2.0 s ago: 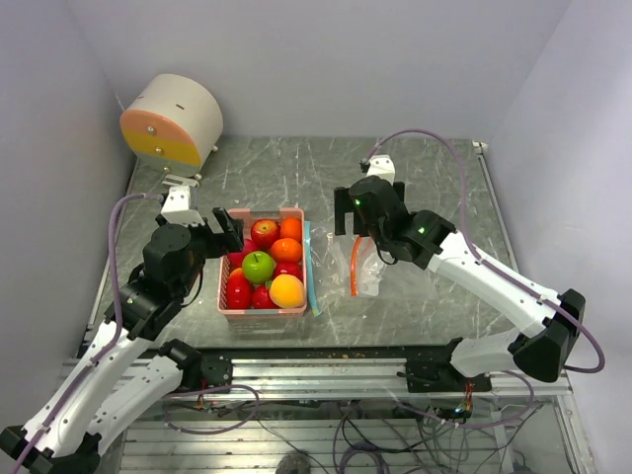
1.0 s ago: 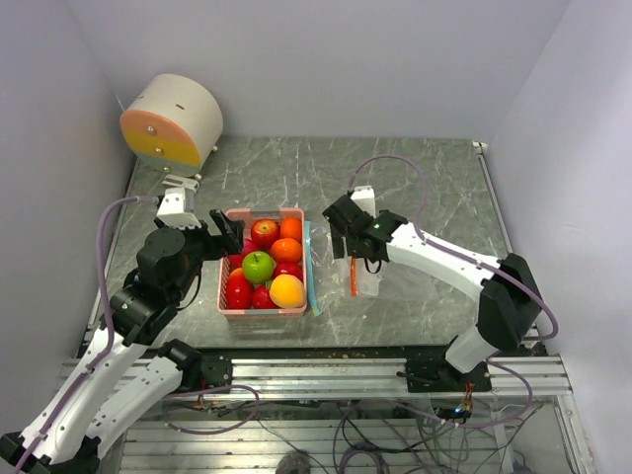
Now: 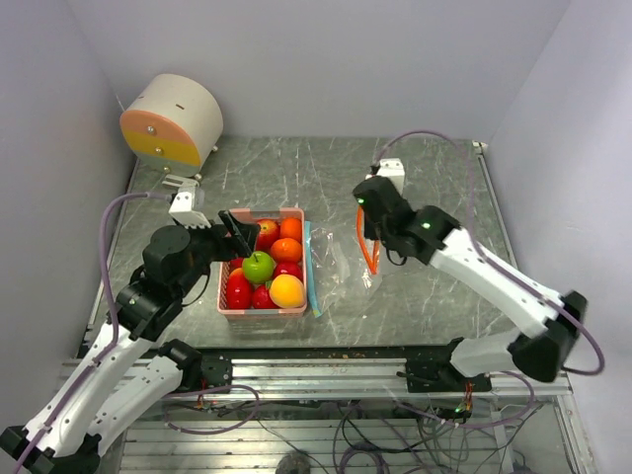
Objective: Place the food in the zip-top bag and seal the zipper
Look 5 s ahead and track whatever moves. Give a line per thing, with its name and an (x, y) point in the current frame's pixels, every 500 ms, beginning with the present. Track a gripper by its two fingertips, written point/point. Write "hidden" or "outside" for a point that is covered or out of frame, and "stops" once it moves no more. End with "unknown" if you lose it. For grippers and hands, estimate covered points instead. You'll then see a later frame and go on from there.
clear zip-top bag with orange zipper: (385, 232) (350, 212) (333, 210) (325, 215) (323, 215) (314, 202) (312, 212) (309, 219) (299, 219) (302, 213) (281, 210)
robot's left gripper: (229, 227)/(258, 226) (275, 224)/(292, 224) (294, 216)/(307, 213) (310, 215)/(323, 213) (314, 213)/(320, 212) (311, 197)/(311, 197) (292, 218)/(292, 218) (291, 219)/(291, 219) (294, 216)/(294, 216) (276, 209)/(276, 209) (240, 199)/(240, 199)
robot's right gripper: (373, 220)/(374, 220) (343, 211)/(344, 210) (328, 210)/(329, 210) (322, 216)/(323, 215) (324, 218)/(325, 218) (336, 213)/(337, 213) (364, 203)/(365, 203) (324, 211)/(353, 201) (322, 214)/(331, 211) (352, 202)/(354, 202) (294, 213)/(320, 201)

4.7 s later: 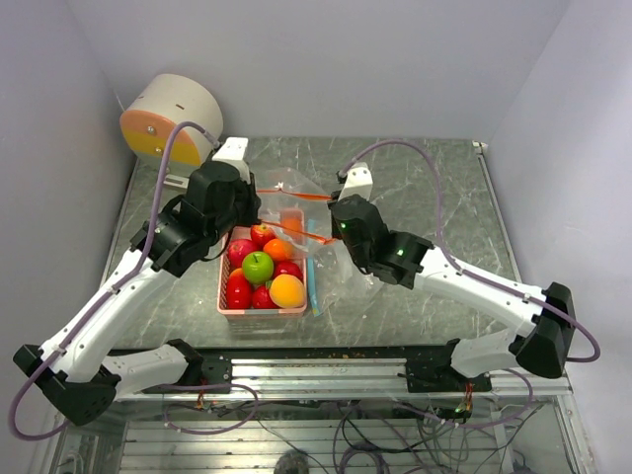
clear zip-top bag with orange zipper: (293, 208) (269, 211) (245, 216) (223, 223) (210, 234) (209, 236) (216, 226) (260, 224) (293, 229) (293, 224) (288, 221)
yellow peach: (286, 291) (286, 291) (286, 291) (286, 291) (286, 291) (286, 291) (301, 264) (325, 236) (319, 235) (295, 235) (287, 234)
robot's left gripper: (258, 201)/(258, 201) (225, 198)/(225, 198) (205, 203)/(205, 203) (183, 208)/(183, 208) (173, 217)/(173, 217) (171, 221)/(171, 221) (173, 213)/(173, 213) (238, 199)/(238, 199) (276, 207)/(276, 207) stops
robot's right gripper: (336, 207)/(340, 206) (283, 214)/(315, 195) (304, 217)/(332, 190) (287, 248)/(317, 228) (275, 292)/(301, 268) (276, 303)/(299, 281) (285, 280)/(306, 263) (331, 237)/(356, 220) (296, 266)/(311, 239) (285, 248)/(308, 228) (285, 236)/(322, 218)

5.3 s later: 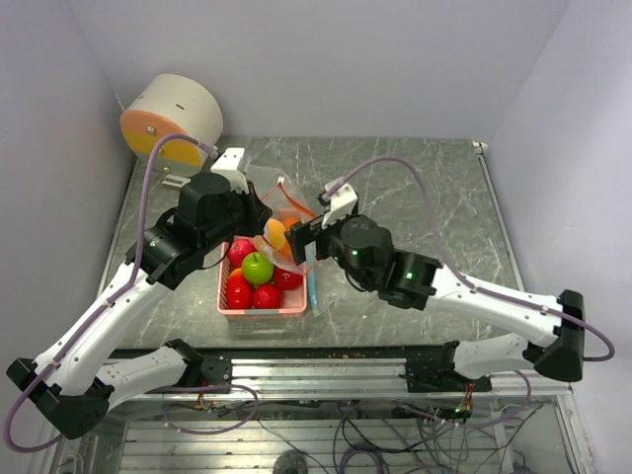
clear zip-top bag with orange zipper: (284, 220) (258, 214) (194, 218) (177, 229) (171, 233) (178, 234) (214, 231) (253, 234) (260, 235) (248, 227) (244, 231)
yellow peach: (279, 234) (258, 226) (183, 234) (171, 242) (166, 246) (175, 246) (211, 244) (251, 245) (254, 244) (222, 251) (218, 257)
green apple: (258, 267) (258, 267) (258, 267) (258, 267) (258, 268) (262, 263) (285, 239) (291, 245) (264, 253) (263, 234) (252, 254)
robot's left gripper: (271, 212)/(271, 212) (232, 194)/(232, 194) (174, 203)/(174, 203) (148, 217)/(148, 217) (146, 220)/(146, 220) (150, 221)/(150, 221) (196, 209)/(196, 209) (249, 217)/(249, 217) (247, 215)/(247, 215) (245, 218)/(245, 218) (240, 223)/(240, 223)
robot's right gripper: (286, 231)/(324, 211) (307, 225)/(344, 207) (286, 232)/(319, 217) (249, 273)/(275, 254) (240, 277)/(267, 259) (250, 268)/(274, 252) (278, 242)/(301, 218) (275, 269)/(285, 233) (250, 264)/(267, 236) (249, 238)/(274, 217) (241, 238)/(270, 211)

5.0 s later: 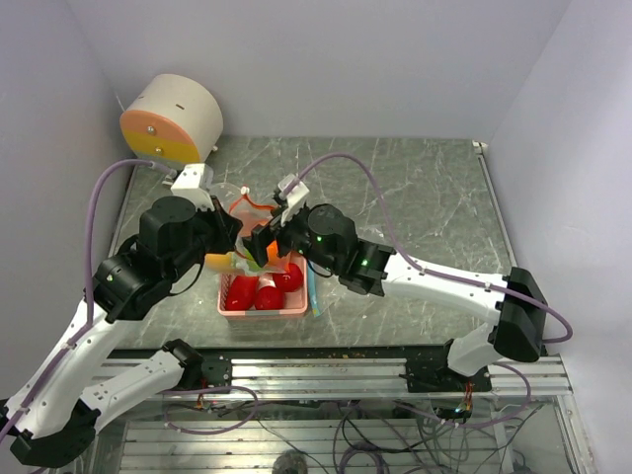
clear zip-top bag with orange zipper: (244, 230) (236, 244) (227, 238) (216, 224) (203, 231) (198, 243) (199, 247) (197, 247) (195, 250) (190, 255) (209, 256)
yellow peach: (218, 257) (215, 259) (220, 248) (232, 224) (220, 236) (208, 250) (206, 250) (204, 249) (197, 253) (180, 260) (206, 261)
green apple: (253, 254) (239, 265) (234, 259) (229, 240) (211, 246) (200, 260) (200, 267) (198, 267) (193, 269) (183, 274) (205, 275)
dark red apple: (287, 277) (287, 277) (287, 277) (287, 277) (287, 277) (287, 277) (287, 277) (287, 277) (288, 278) (288, 278) (279, 261)
robot's left gripper: (241, 223)/(241, 223) (226, 227)/(226, 227) (217, 225)/(217, 225) (189, 233)/(189, 233) (163, 242)/(163, 242) (169, 244)/(169, 244) (164, 239)/(164, 239) (161, 238)/(161, 238) (158, 238)/(158, 238) (161, 238)/(161, 238) (189, 236)/(189, 236)
robot's right gripper: (240, 238)/(270, 211) (266, 232)/(295, 204) (250, 261)/(274, 238) (236, 230)/(237, 230) (228, 203)/(229, 203) (230, 235)/(239, 227) (258, 227)/(283, 208) (262, 254)/(287, 238) (259, 269)/(283, 251) (263, 257)/(287, 241) (264, 257)/(280, 234)

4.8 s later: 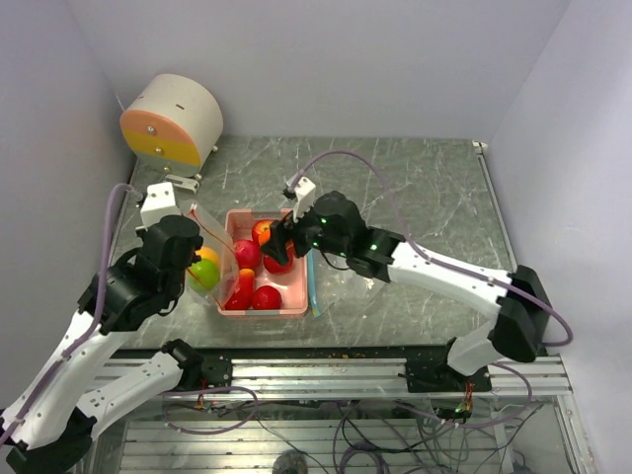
clear zip-top bag with orange zipper: (205, 257) (216, 256) (219, 256) (220, 255) (221, 260) (211, 261) (196, 263) (191, 265) (191, 267) (200, 266) (210, 265)
yellow peach: (205, 261) (207, 262) hidden hidden (204, 267) (201, 263) (186, 266) (178, 269) (179, 269) (187, 268) (195, 267)
green apple: (202, 276) (209, 273) (213, 273) (208, 278) (210, 278) (205, 276) (190, 279) (183, 282) (184, 282) (194, 280) (203, 277)
orange persimmon with green leaf: (275, 238) (256, 260) (232, 245) (234, 257) (232, 275) (223, 284) (208, 289) (202, 292) (202, 292) (211, 289) (219, 287)
orange fruit: hidden (291, 232) hidden hidden hidden (291, 234) (291, 234) (291, 234) (289, 235) (279, 237) (265, 245)
robot's left gripper: (180, 237)/(180, 237) (195, 234)/(195, 234) (199, 235)/(199, 235) (204, 236)/(204, 236) (202, 238)/(202, 238) (190, 240)/(190, 240) (165, 243)/(165, 243) (164, 244)/(164, 244) (162, 246)/(162, 246) (167, 244)/(167, 244) (188, 239)/(188, 239)
robot's right gripper: (262, 246)/(283, 226) (248, 280)/(251, 253) (222, 265)/(231, 242) (213, 258)/(235, 234) (222, 264)/(244, 238) (249, 238)/(279, 218) (264, 223)/(293, 211) (274, 231)/(300, 219) (281, 232)/(296, 225) (282, 226)/(300, 218) (257, 248)/(269, 231)

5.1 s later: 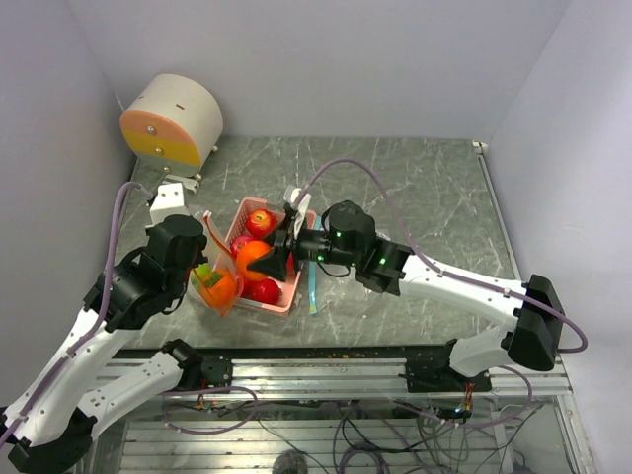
clear zip-top bag with orange zipper: (210, 266) (211, 266) (211, 259) (210, 263) (206, 267) (204, 267) (200, 254) (195, 230) (239, 234) (259, 236) (266, 244)
yellow peach: (196, 267) hidden hidden hidden hidden hidden hidden hidden (284, 242) (293, 231) (279, 236)
green apple: (203, 277) (203, 277) (200, 280) (202, 282) (199, 284) (198, 284) (195, 275) (197, 249) (252, 252) (271, 247) (270, 259)
orange persimmon with green leaf: (218, 287) (219, 288) (225, 278) (221, 285) (216, 293) (215, 293) (214, 274) (209, 245) (224, 248) (251, 254) (273, 271)
orange fruit: (255, 260) (226, 269) (210, 251) (203, 248) (193, 246) (191, 246) hidden (174, 227) (252, 233) (259, 225) (248, 246)
robot's left gripper: (190, 238)/(190, 238) (192, 240)/(192, 240) (193, 242)/(193, 242) (192, 243)/(192, 243) (189, 243)/(189, 243) (188, 243)/(188, 243) (177, 244)/(177, 244) (157, 239)/(157, 239) (153, 220)/(178, 212) (166, 222)/(195, 219) (187, 231)/(210, 241)
robot's right gripper: (249, 261)/(258, 242) (219, 273)/(227, 254) (198, 256)/(212, 238) (209, 270)/(232, 238) (233, 283)/(254, 257) (230, 295)/(245, 279) (216, 253)/(217, 252) (229, 209)/(230, 208) (230, 201)/(231, 200) (260, 206)/(260, 205) (280, 202)/(280, 201)

